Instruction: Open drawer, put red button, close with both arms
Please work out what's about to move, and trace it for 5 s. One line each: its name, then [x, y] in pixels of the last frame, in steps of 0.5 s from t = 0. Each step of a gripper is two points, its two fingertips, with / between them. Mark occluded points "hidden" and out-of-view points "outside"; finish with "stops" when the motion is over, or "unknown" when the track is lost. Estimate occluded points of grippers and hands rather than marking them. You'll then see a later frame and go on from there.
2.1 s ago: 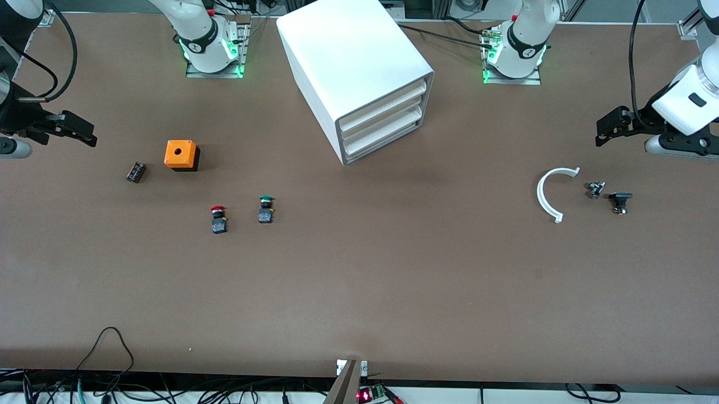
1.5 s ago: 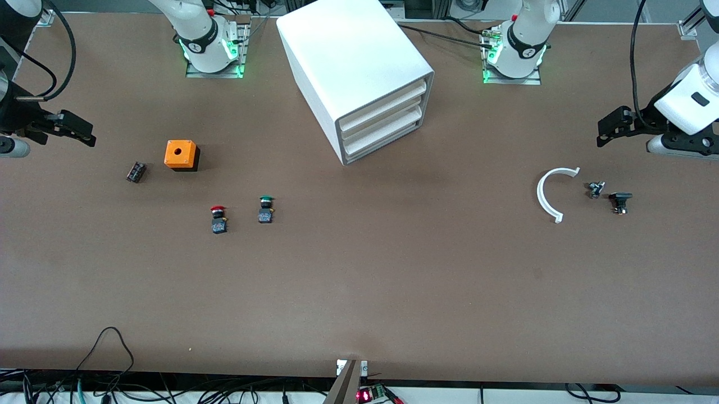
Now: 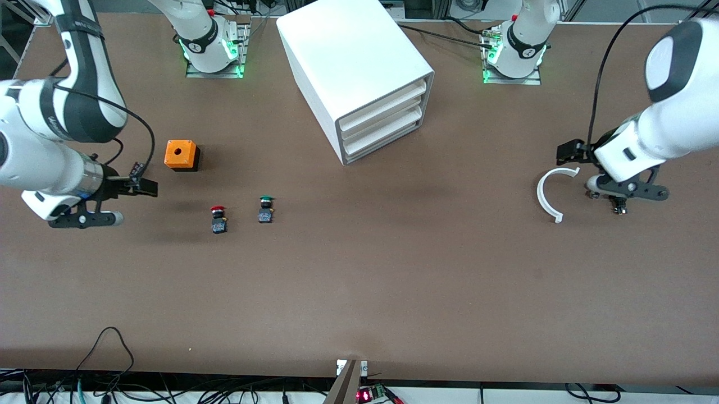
red push button: [219, 220] [219, 220] [219, 220] [219, 220] [219, 220] [224, 221] [234, 222] [243, 223] [281, 206] [339, 176] [377, 158]
white drawer: [361, 74] [361, 74] [361, 74] [361, 74] [361, 74] [368, 88] [381, 112] [394, 136] [400, 146] stops
robot's left gripper: [560, 161]/[599, 168] [483, 163]/[507, 169] [421, 147]/[439, 150] [390, 128]/[407, 132] [382, 116]/[393, 119] [380, 114]/[386, 116] [409, 162]/[413, 163] [425, 185]/[436, 186] [517, 209]/[537, 215] [605, 176]/[643, 184] [632, 162]/[677, 161]
robot's right gripper: [116, 194]/[153, 193] [152, 213]/[186, 210] [186, 214]/[216, 208] [198, 222]/[226, 212] [205, 228]/[232, 218] [213, 227]/[225, 223] [207, 237]/[219, 232] [219, 240]/[233, 231] [292, 210]/[302, 196] [370, 171]/[371, 157] [391, 157]/[387, 144]

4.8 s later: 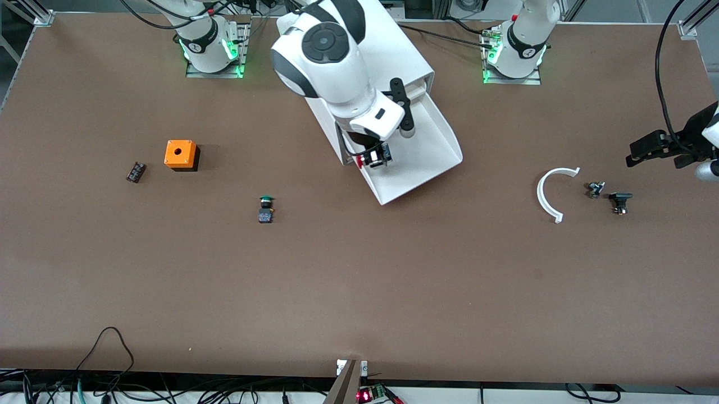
red push button: [373, 158] [381, 157] [390, 156] [397, 155] [397, 156] [397, 156] [397, 156] [397, 156] [390, 146] hidden hidden
white drawer: [400, 146] [400, 146] [400, 146] [400, 146] [400, 146] [400, 146] [400, 146] [400, 146] [392, 134] [374, 101] [362, 77]
robot's left gripper: [629, 163]/[673, 165] [636, 162]/[681, 161] [634, 163]/[680, 161] [632, 164]/[677, 163] [630, 166]/[674, 165] [625, 177]/[669, 175] [541, 218]/[575, 211] [460, 215]/[488, 205] [418, 185]/[446, 178] [394, 150]/[423, 148] [389, 140]/[418, 140]
robot's right gripper: [381, 166]/[379, 152] [397, 154]/[392, 142] [401, 158]/[396, 146] [403, 160]/[397, 148] [407, 161]/[399, 141] [396, 162]/[395, 131] [281, 213]/[308, 181] [195, 214]/[237, 210] [75, 183]/[119, 195] [40, 183]/[85, 189] [46, 157]/[91, 162]

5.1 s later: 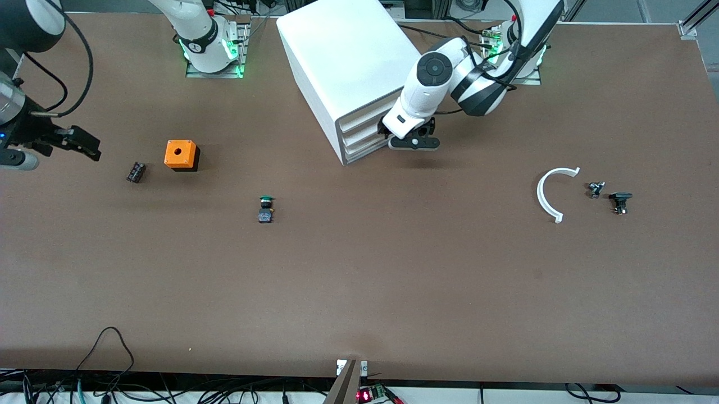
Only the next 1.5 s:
robot's left gripper: [386, 136]/[416, 137] [398, 154]/[428, 152] [488, 198]/[522, 193] [599, 162]/[645, 167]

